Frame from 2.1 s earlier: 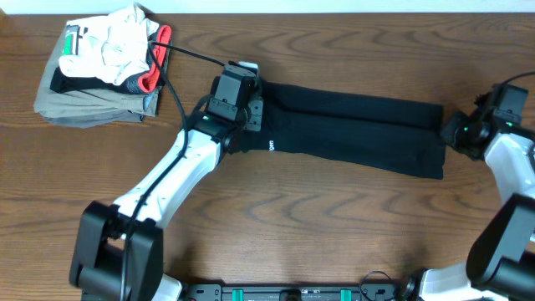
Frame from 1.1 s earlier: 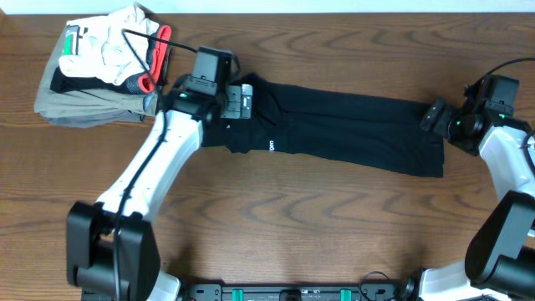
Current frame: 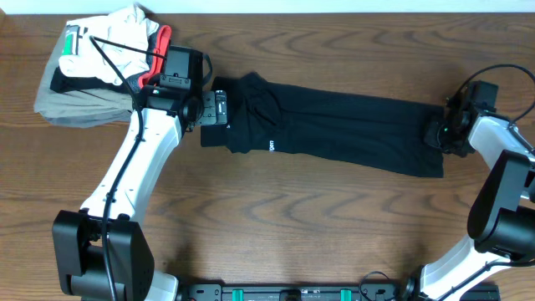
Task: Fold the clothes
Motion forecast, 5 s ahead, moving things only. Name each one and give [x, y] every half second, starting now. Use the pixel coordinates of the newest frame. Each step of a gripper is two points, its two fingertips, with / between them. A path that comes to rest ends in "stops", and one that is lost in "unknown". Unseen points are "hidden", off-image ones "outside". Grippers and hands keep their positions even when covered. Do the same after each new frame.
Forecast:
robot's right gripper: [432, 141]/[433, 141] [471, 141]/[471, 141] [436, 126]/[436, 126] [380, 117]/[380, 117] [359, 109]/[359, 109] [345, 109]/[366, 109] [353, 97]/[373, 99] [353, 94]/[356, 94] [328, 83]/[347, 85] [337, 113]/[337, 113] [313, 133]/[313, 133]

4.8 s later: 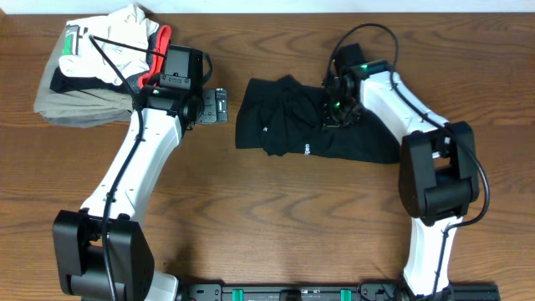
black shirt with white logo: [318, 121] [318, 121] [318, 120] [318, 120] [318, 120] [319, 120] [322, 120] [330, 120] [322, 116] [321, 115] [334, 118]
robot's left gripper: [177, 105]/[218, 105] [173, 105]/[214, 104] [206, 106]/[240, 109] [232, 101]/[259, 106] [242, 100]/[265, 110] [244, 108]/[266, 118] [267, 115]/[287, 126] [275, 111]/[278, 113] [266, 102]/[266, 102] [263, 99]/[263, 99] [298, 102]/[299, 102]
robot's right gripper: [324, 128]/[324, 128] [318, 115]/[318, 115] [375, 115]/[377, 115] [374, 137]/[376, 137] [373, 122]/[381, 124] [390, 120]/[402, 124] [390, 120]/[405, 124] [393, 117]/[404, 120] [389, 116]/[389, 116] [371, 115]/[371, 115] [368, 114]/[368, 114]

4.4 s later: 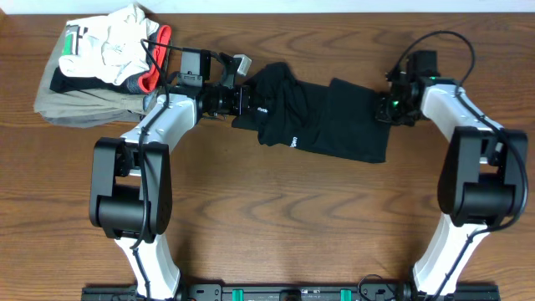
black shirt with white logo: [318, 115] [331, 117] [342, 121] [346, 126] [346, 128] [346, 128] [344, 128] [343, 128] [345, 128] [354, 130] [364, 132]
robot's left gripper: [263, 99]/[263, 99] [284, 95]/[285, 95] [345, 132]/[346, 133] [353, 120]/[354, 121] [336, 94]/[337, 95] [331, 84]/[360, 109] [258, 74]/[292, 84] [224, 78]/[259, 81] [216, 76]/[251, 79] stops
robot's right gripper: [374, 116]/[374, 116] [368, 114]/[368, 114] [368, 114]/[368, 114] [366, 114]/[366, 114] [366, 114]/[366, 114] [366, 114]/[366, 114] [368, 114]/[376, 116] [335, 98]/[355, 94] [339, 114]/[350, 111] [360, 110]/[360, 110] [399, 119]/[399, 119]

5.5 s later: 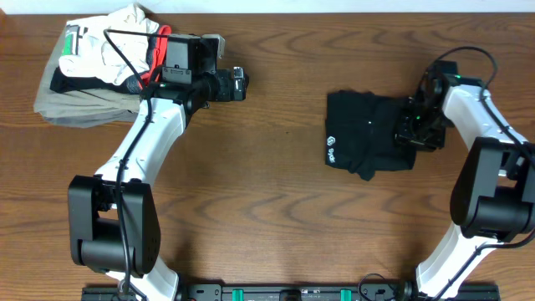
black shirt with white logo: [369, 133] [371, 133] [371, 133] [370, 133] [369, 133] [339, 132] [305, 139] [298, 140] [298, 140] [294, 132] [287, 117]
robot's left gripper: [212, 76]/[247, 78] [212, 76]/[247, 78] [241, 80]/[277, 88] [226, 82]/[264, 84] [223, 81]/[261, 83] [205, 87]/[243, 87] [189, 96]/[228, 95] [151, 83]/[193, 76] [114, 93]/[156, 76] stops
robot's right gripper: [397, 144]/[412, 148] [390, 136]/[411, 142] [421, 102]/[453, 113] [411, 132]/[411, 132] [406, 139]/[406, 139] [374, 123]/[374, 123] [332, 125]/[332, 125] [338, 104]/[351, 103] [304, 166]/[310, 161] [304, 181]/[307, 178] [286, 142]/[289, 139]

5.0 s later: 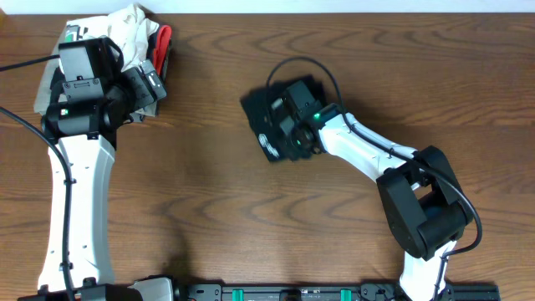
black shirt with white logo: [287, 117] [285, 104] [285, 104] [285, 104] [283, 103] [256, 102] [244, 100] [237, 99] [236, 99] [235, 98] [230, 94]
robot's left gripper: [115, 93]/[156, 76] [137, 88]/[176, 73] [255, 71]/[294, 73] [307, 85]/[344, 94] [286, 109]/[322, 120] [227, 100]/[263, 107] [226, 91]/[261, 107] [259, 96]/[291, 118] [254, 104]/[285, 124] [261, 105]/[288, 121] [256, 108]/[257, 109]
robot's right gripper: [286, 142]/[289, 139] [272, 116]/[295, 103] [389, 57]/[428, 63] [413, 65]/[452, 76] stops

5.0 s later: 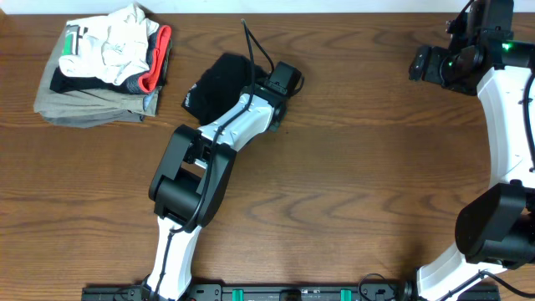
black shirt with white logo: [230, 94] [225, 69] [167, 36] [72, 21] [56, 28] [62, 40] [67, 52] [84, 47] [90, 45] stops
robot's left gripper: [256, 108]/[257, 109] [234, 72]/[235, 73] outside outside outside [16, 14]/[19, 14] [68, 16]/[70, 17] [105, 22]/[107, 21] [106, 20]/[146, 16] [111, 9]/[157, 2] [105, 20]/[154, 6]
robot's right gripper: [412, 68]/[450, 79] [412, 68]/[450, 79] [411, 69]/[449, 80] [410, 73]/[447, 84] [409, 74]/[446, 85] [401, 74]/[438, 83] [401, 74]/[437, 83] [401, 74]/[437, 83] [401, 74]/[438, 84] [400, 64]/[442, 70] outside

